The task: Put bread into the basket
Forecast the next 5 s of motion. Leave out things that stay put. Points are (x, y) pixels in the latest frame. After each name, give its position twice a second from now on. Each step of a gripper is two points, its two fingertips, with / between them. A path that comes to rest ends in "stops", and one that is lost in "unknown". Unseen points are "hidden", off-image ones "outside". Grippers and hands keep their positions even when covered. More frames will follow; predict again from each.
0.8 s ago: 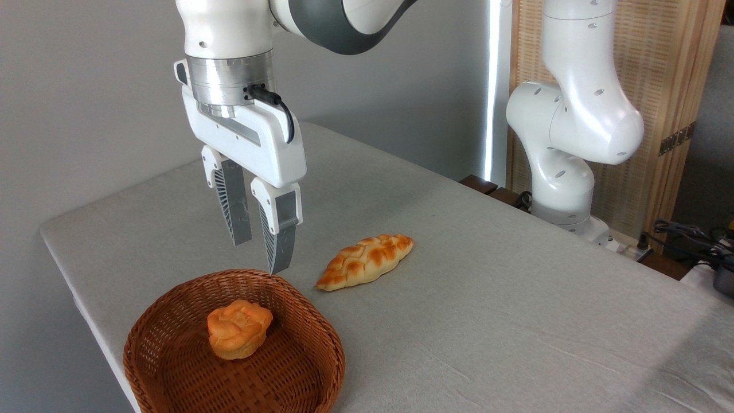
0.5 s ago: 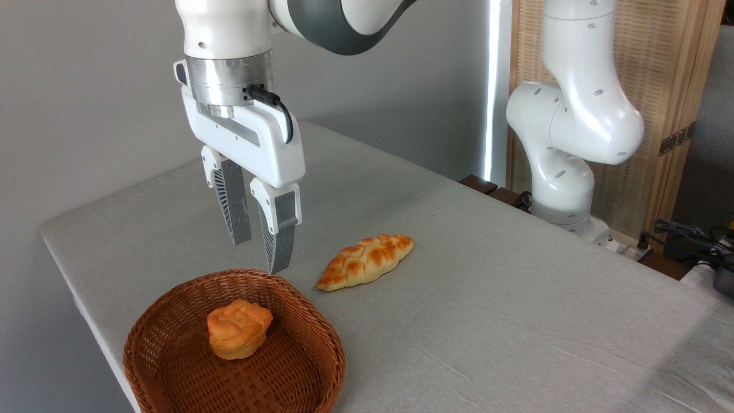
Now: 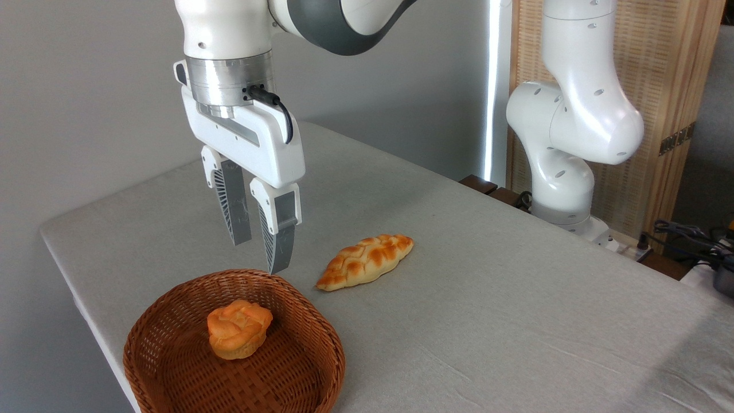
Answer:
long braided bread: (366, 262) (366, 262) (366, 262) (366, 262) (366, 262) (366, 262) (366, 262) (366, 262) (364, 261) (358, 259) (323, 244)
robot gripper: (242, 244)/(279, 272) (242, 244)/(279, 272) (243, 245)/(279, 273) (254, 246)/(289, 274) (295, 243)/(331, 268) (313, 246)/(346, 271) (331, 250)/(361, 274) (345, 253)/(373, 277) (347, 256)/(369, 275) (342, 254)/(360, 270) (308, 237)/(327, 254)

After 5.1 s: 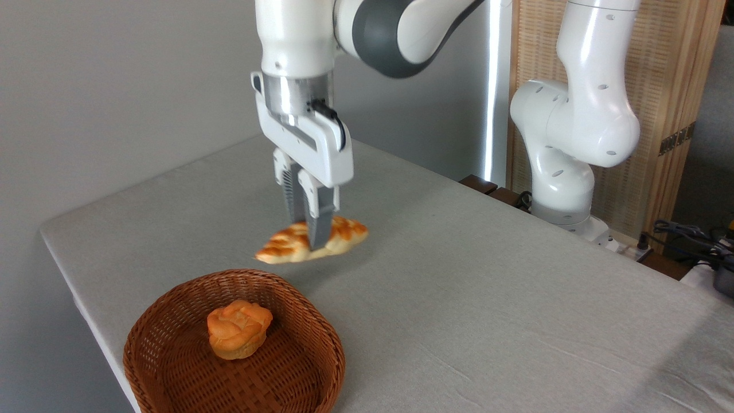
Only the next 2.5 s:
long braided bread: (312, 240) (233, 275) (219, 337) (221, 367) (221, 379) (220, 387)
robot gripper: (298, 233)/(318, 249) (226, 265)/(244, 286) (208, 328)/(233, 352) (205, 325)/(241, 363) (206, 292)/(244, 328) (206, 272)/(247, 307)

